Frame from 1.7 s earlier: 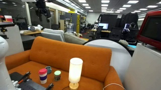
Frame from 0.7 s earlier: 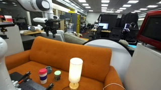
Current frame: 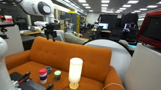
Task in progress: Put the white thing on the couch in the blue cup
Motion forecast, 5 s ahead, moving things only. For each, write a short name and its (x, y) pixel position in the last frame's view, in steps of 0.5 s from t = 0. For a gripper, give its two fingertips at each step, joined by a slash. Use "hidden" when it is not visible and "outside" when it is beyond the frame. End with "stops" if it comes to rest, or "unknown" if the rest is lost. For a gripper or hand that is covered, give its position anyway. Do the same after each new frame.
gripper: (55, 41)/(49, 40) (54, 57)/(49, 54) (54, 56)/(49, 53) (56, 64)/(51, 61) (56, 69)/(52, 65) (55, 72)/(51, 68) (53, 79)/(49, 75) (53, 79)/(49, 75) (50, 83)/(46, 79) (51, 84)/(46, 80) (52, 85)/(47, 81)

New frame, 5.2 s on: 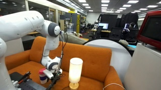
small white object: hidden hidden hidden hidden hidden (54, 82) (53, 70) (47, 64) (44, 63) (47, 64) (47, 65)
gripper: (52, 86)/(48, 82) (53, 87)/(48, 83) (53, 88)/(49, 84) (53, 88)/(50, 86) (52, 88)/(51, 86) (54, 83)/(53, 82) (55, 72)/(53, 71) (49, 64)/(47, 63) (46, 65)/(43, 64) (48, 66)/(46, 65) (50, 66)/(48, 66)

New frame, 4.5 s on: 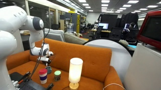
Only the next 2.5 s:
gripper: (48, 66)/(46, 65) (50, 67)/(48, 66) (51, 68)/(48, 68) (50, 68)/(48, 68) (51, 68)/(47, 67) (51, 64)/(46, 64)

